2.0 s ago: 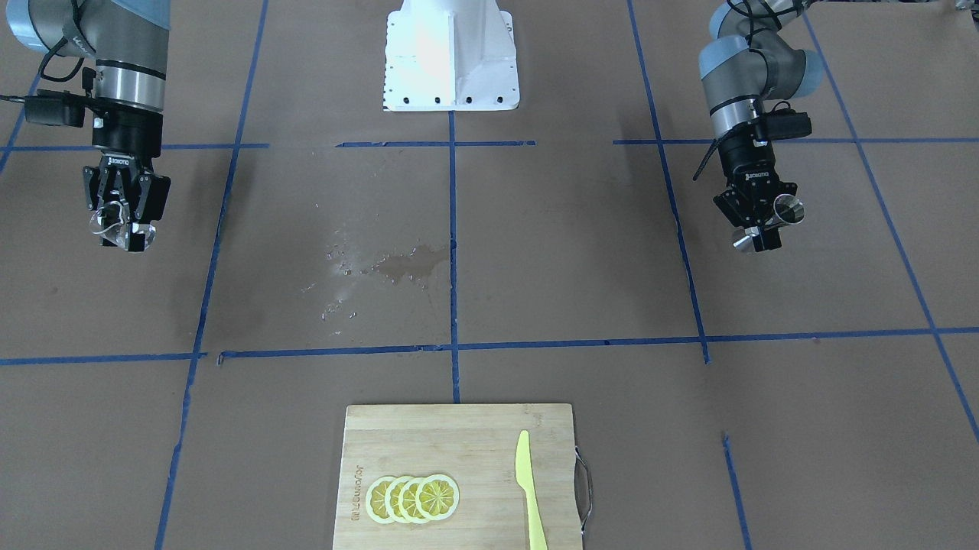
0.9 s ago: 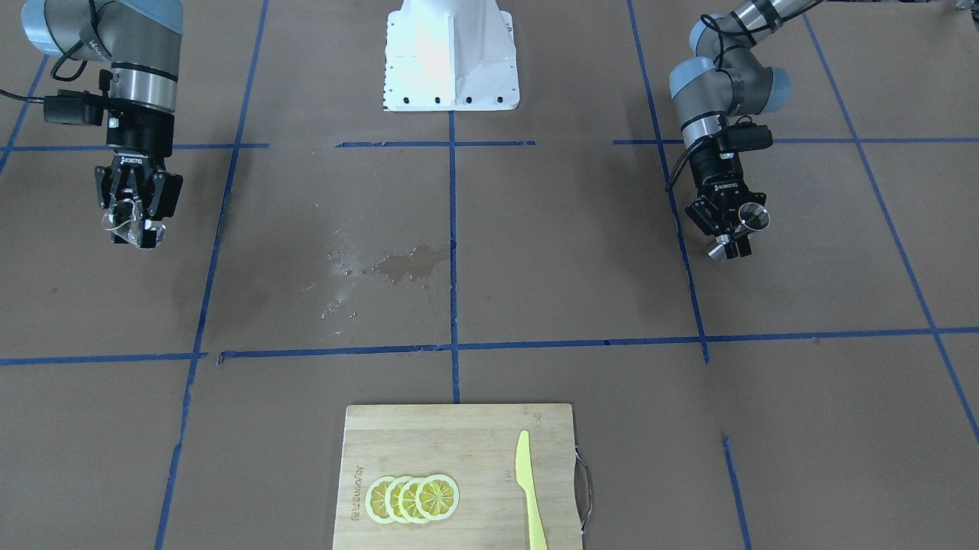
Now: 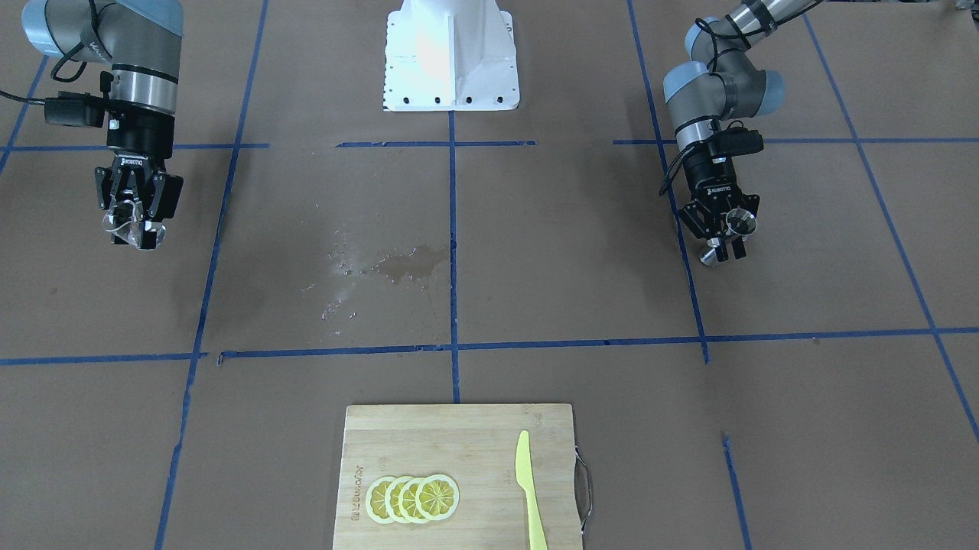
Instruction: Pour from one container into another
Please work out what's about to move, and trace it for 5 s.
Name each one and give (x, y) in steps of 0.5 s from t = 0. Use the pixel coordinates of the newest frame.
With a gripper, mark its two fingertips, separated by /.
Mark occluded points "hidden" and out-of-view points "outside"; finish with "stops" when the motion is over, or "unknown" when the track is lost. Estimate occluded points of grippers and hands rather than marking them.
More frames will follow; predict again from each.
small clear glass cup: (132, 225) (131, 226) (130, 227) (130, 228) (132, 230) (140, 233) (154, 233) (171, 231) (180, 233) stops
robot's left gripper: (740, 258)/(726, 260) (740, 256)/(719, 260) (745, 247)/(696, 254) (743, 237)/(693, 243) (741, 211)/(690, 213) (740, 183)/(688, 181) (737, 168)/(685, 163) stops
robot's right gripper: (146, 248)/(123, 243) (146, 248)/(122, 244) (145, 249)/(122, 245) (144, 251)/(121, 246) (146, 252)/(122, 247) (154, 256)/(129, 252) (169, 253)/(142, 250) (183, 250)/(155, 247) (195, 250)/(167, 247) (202, 248)/(164, 245) (213, 242)/(161, 238)

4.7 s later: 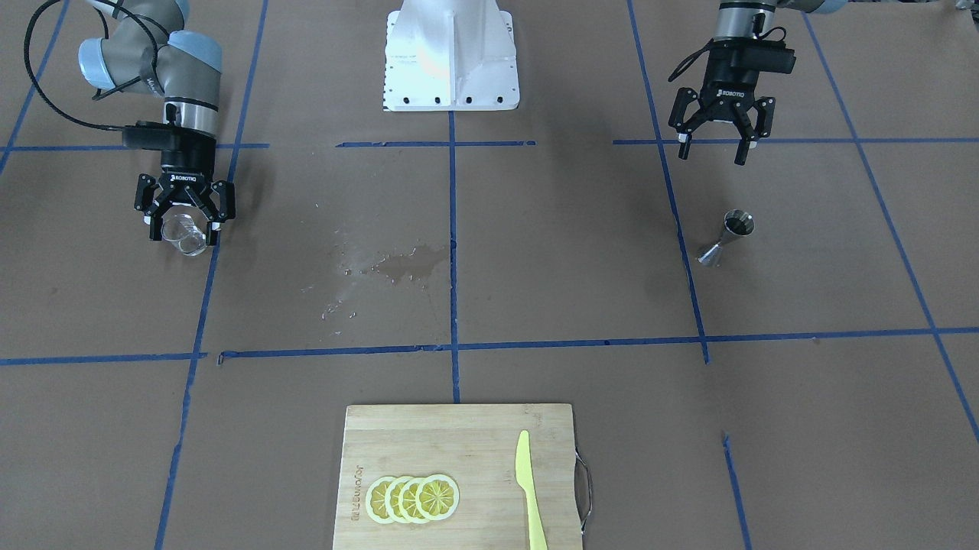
robot's left gripper: (737, 165)/(684, 160) (732, 161)/(680, 155) (730, 160)/(677, 153) (721, 153)/(669, 144) (701, 133)/(650, 121) (692, 102)/(641, 90) (714, 100)/(659, 86) (774, 129)/(709, 114) (891, 191)/(814, 173) outside/(970, 216) outside
robot's right gripper: (209, 244)/(158, 240) (216, 238)/(163, 234) (195, 224)/(139, 220) (196, 200)/(142, 197) (199, 165)/(145, 164) (182, 109)/(127, 108) (126, 82)/(66, 87) (23, 112)/outside outside outside outside

